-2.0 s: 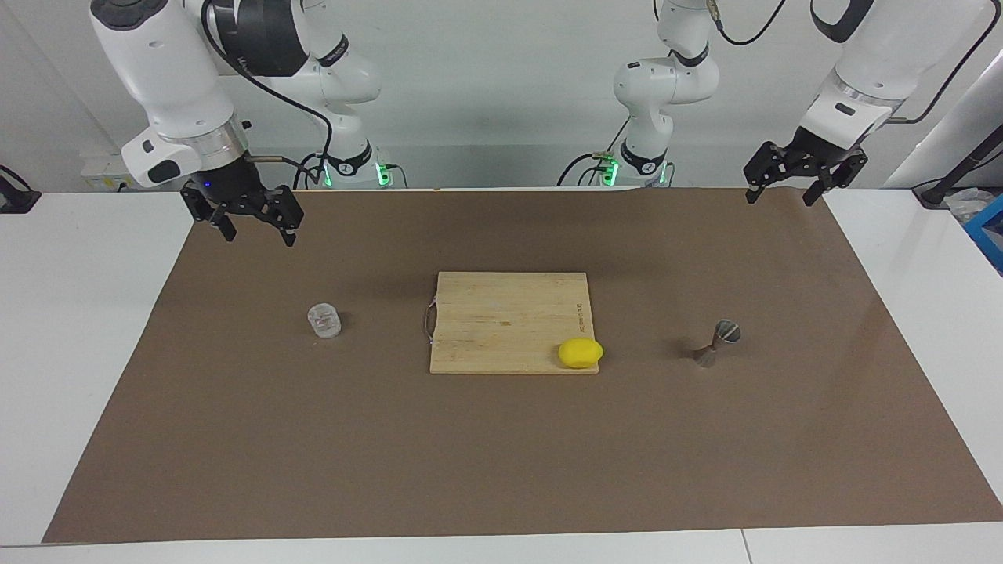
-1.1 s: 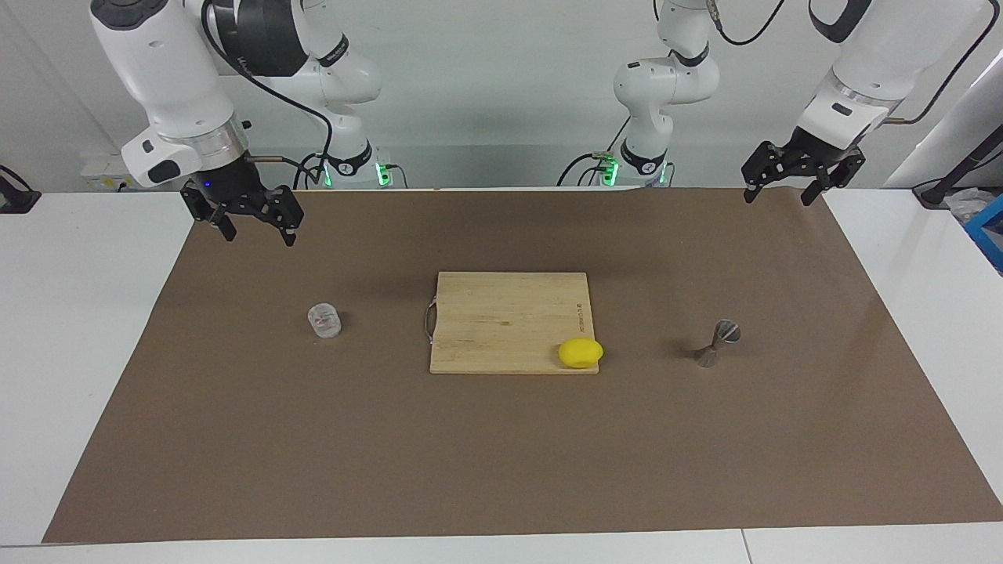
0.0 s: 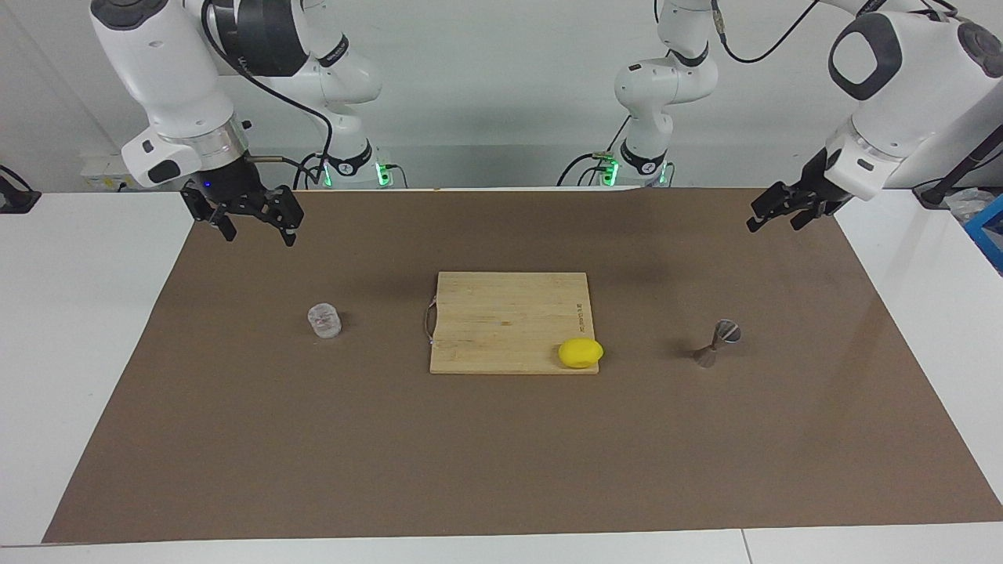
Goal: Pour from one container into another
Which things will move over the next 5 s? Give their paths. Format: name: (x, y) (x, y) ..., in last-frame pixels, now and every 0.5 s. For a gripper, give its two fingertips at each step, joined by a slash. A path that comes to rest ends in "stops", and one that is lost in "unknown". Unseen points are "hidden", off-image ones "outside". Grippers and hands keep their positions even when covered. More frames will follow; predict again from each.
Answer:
metal jigger: (718, 343) (718, 343) (718, 343) (718, 343) (718, 343) (718, 343) (719, 344) (705, 342) (664, 335) (579, 324) (520, 314)
robot's left gripper: (755, 233)/(791, 228) (766, 280)/(760, 253) (770, 307)/(738, 273) (768, 330)/(732, 296) (757, 348)/(718, 316) (753, 352)/(716, 323) (739, 349)/(719, 333) (731, 344)/(711, 328) (683, 338)/(665, 319) (584, 327)/(569, 307) (500, 315)/(487, 296)

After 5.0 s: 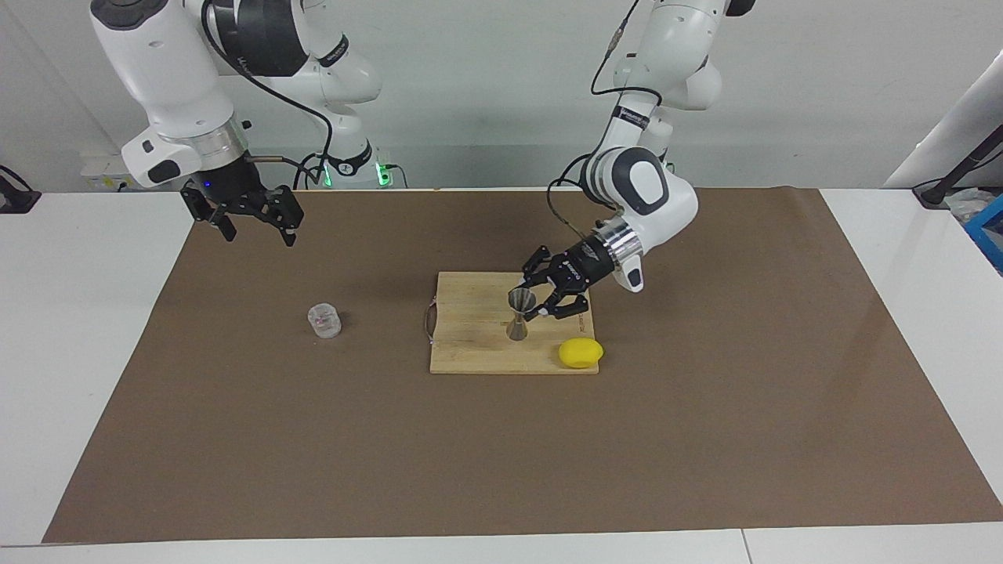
metal jigger: (519, 313) (472, 309) (473, 315) stops
robot's left gripper: (499, 315)/(486, 296) (472, 316)/(462, 297) (473, 322)/(463, 303) (479, 329)/(468, 310) (487, 333)/(466, 296) (496, 306)/(472, 270) (561, 308)/(536, 281) (661, 336)/(636, 318) (723, 332)/(720, 310) (721, 299)/(755, 285) (732, 229)/(781, 229)
robot's right gripper: (234, 237)/(289, 242) (234, 236)/(290, 241) (234, 236)/(290, 240) (235, 235)/(290, 240) (247, 234)/(293, 250) (276, 256)/(296, 286) (289, 292)/(289, 329) (299, 304)/(296, 341) (315, 312)/(312, 348) (323, 309)/(320, 343) (328, 314)/(325, 341)

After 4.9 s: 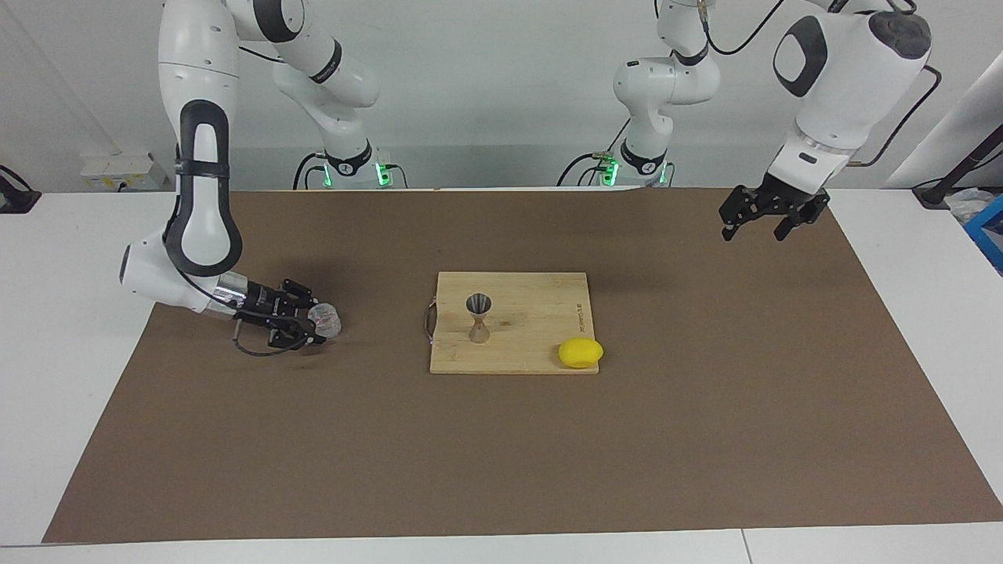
small clear glass: (324, 320) (328, 318) (367, 312) (414, 304) (434, 300) (445, 296) stops
robot's left gripper: (729, 237)/(777, 237) (757, 187)/(810, 188) (749, 192)/(802, 194) stops
robot's right gripper: (327, 313)/(325, 341) (330, 314)/(328, 334) (373, 307)/(373, 327) (412, 302)/(414, 322) (439, 296)/(442, 317) (435, 290)/(440, 312) (442, 292)/(448, 312) stops

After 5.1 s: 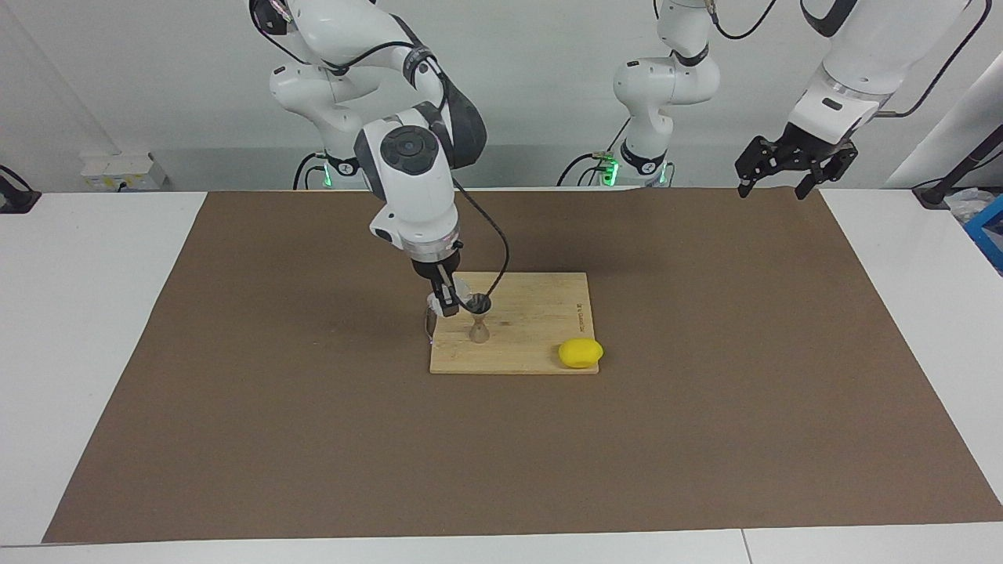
small clear glass: (447, 299) (434, 303) (373, 315) (345, 315) (331, 321) stops
robot's right gripper: (443, 293)/(450, 313) (431, 299)/(434, 321) (372, 309)/(372, 331) (344, 310)/(343, 330) (338, 318)/(336, 337) (339, 321)/(337, 340) (312, 300)/(307, 333) (292, 274)/(307, 301) (289, 267)/(331, 277) (257, 245)/(309, 250) (252, 225)/(307, 229)

